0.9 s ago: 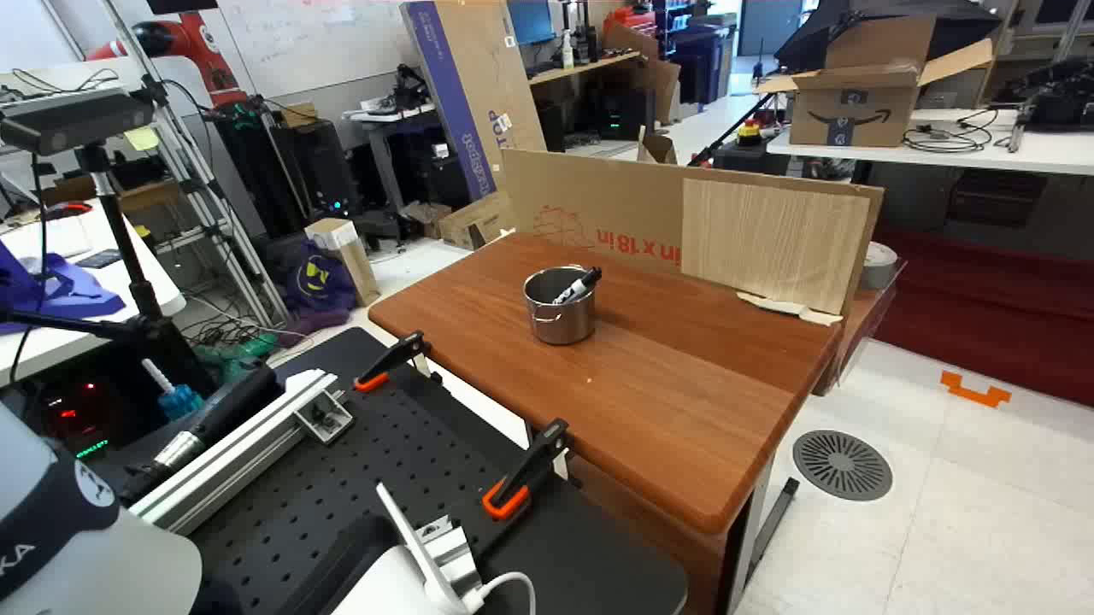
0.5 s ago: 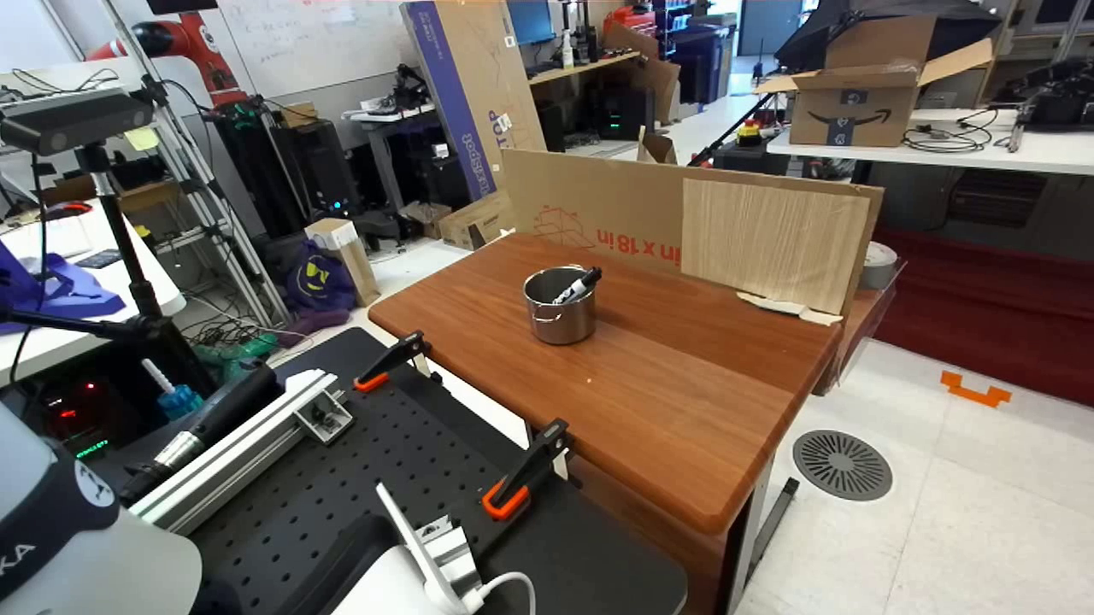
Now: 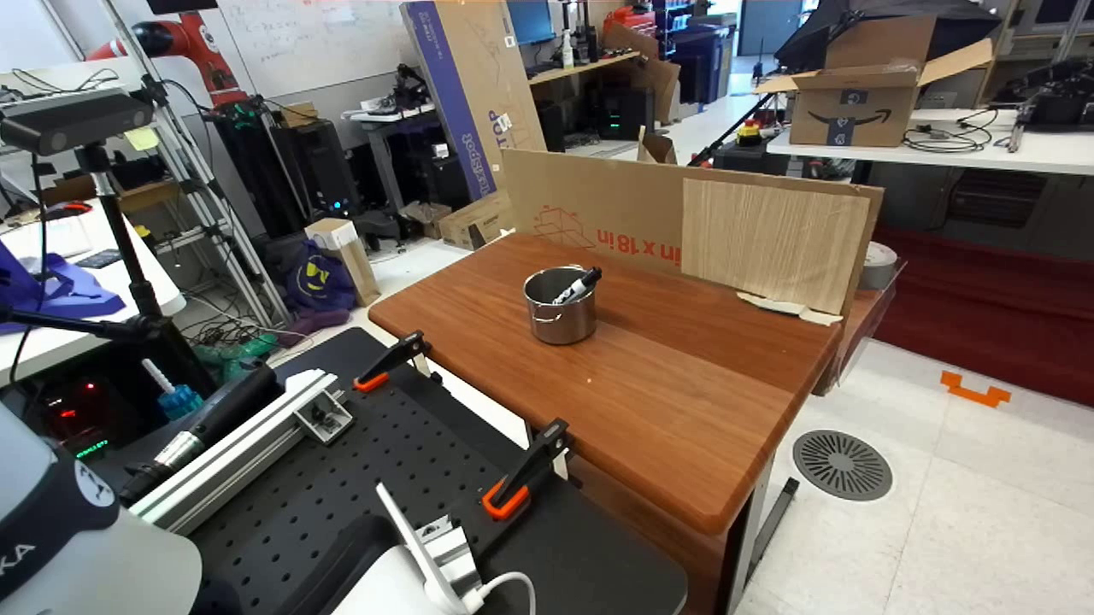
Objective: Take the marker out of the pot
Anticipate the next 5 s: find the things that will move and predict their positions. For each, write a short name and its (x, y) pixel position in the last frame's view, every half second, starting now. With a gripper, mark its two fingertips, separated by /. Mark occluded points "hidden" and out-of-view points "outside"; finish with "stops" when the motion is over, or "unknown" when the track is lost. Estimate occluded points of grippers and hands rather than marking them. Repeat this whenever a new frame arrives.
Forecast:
gripper: outside (634, 7)/(536, 9) (611, 89)/(548, 84) (615, 162)/(569, 153) (624, 219)/(589, 211) (623, 254)/(593, 242) (620, 274)/(592, 258) (617, 283)/(589, 266) (613, 283)/(597, 274) (611, 284)/(606, 280) (619, 278)/(614, 275)

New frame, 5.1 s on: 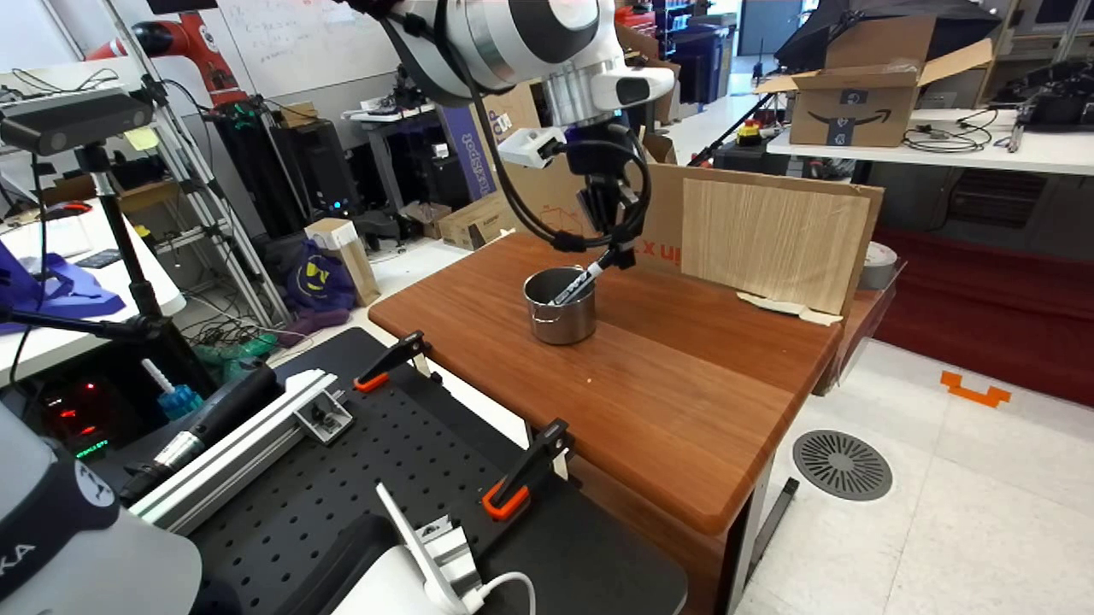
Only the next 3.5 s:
white marker with black cap: (579, 284) (609, 231) (644, 232) (654, 272) (664, 311) (663, 334) stops
gripper: (628, 267)/(622, 264) (660, 207)/(652, 205) (703, 212)/(693, 209) (729, 274)/(719, 270) (716, 301)/(706, 298) (708, 324)/(698, 321) (726, 329)/(693, 318) (740, 327)/(681, 308)

